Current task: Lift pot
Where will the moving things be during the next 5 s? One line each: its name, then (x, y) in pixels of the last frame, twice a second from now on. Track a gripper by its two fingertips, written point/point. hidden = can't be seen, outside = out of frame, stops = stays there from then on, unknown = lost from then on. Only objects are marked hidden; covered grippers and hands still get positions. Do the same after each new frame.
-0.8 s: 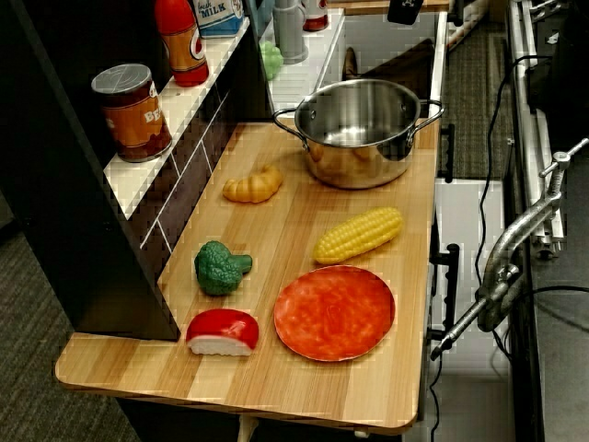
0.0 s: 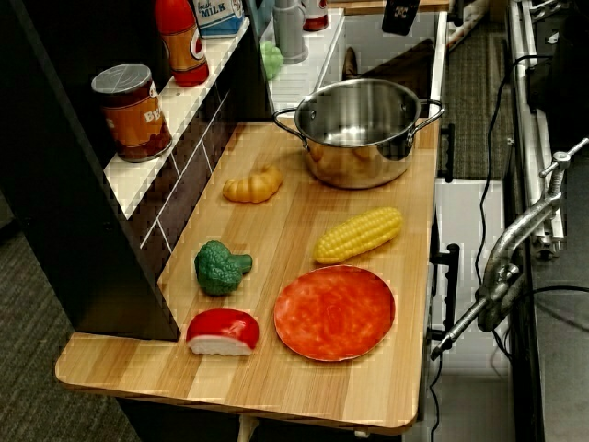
steel pot: (357, 133) (357, 133) (357, 133) (357, 133) (357, 133) (357, 133) (357, 133) (359, 136) (380, 137) (377, 100) (375, 63)
black robot gripper: (395, 34)/(405, 0) (388, 51)/(398, 14) (384, 67)/(393, 28) (383, 81)/(392, 44) (384, 96)/(392, 59) (386, 110)/(393, 74) (387, 124)/(394, 88) (390, 119)/(397, 97) (394, 111)/(398, 102) outside outside

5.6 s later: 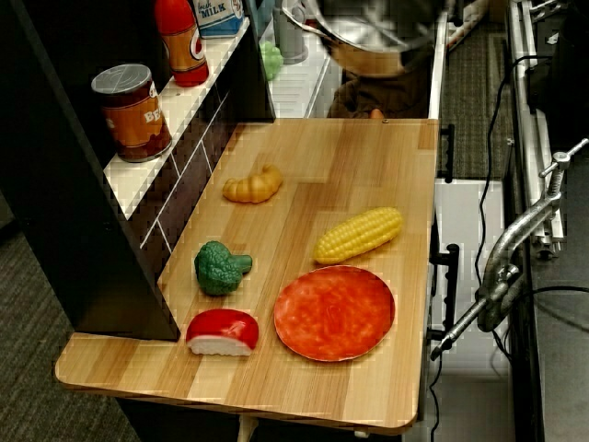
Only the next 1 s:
steel pot: (372, 18) (395, 7) (397, 3)

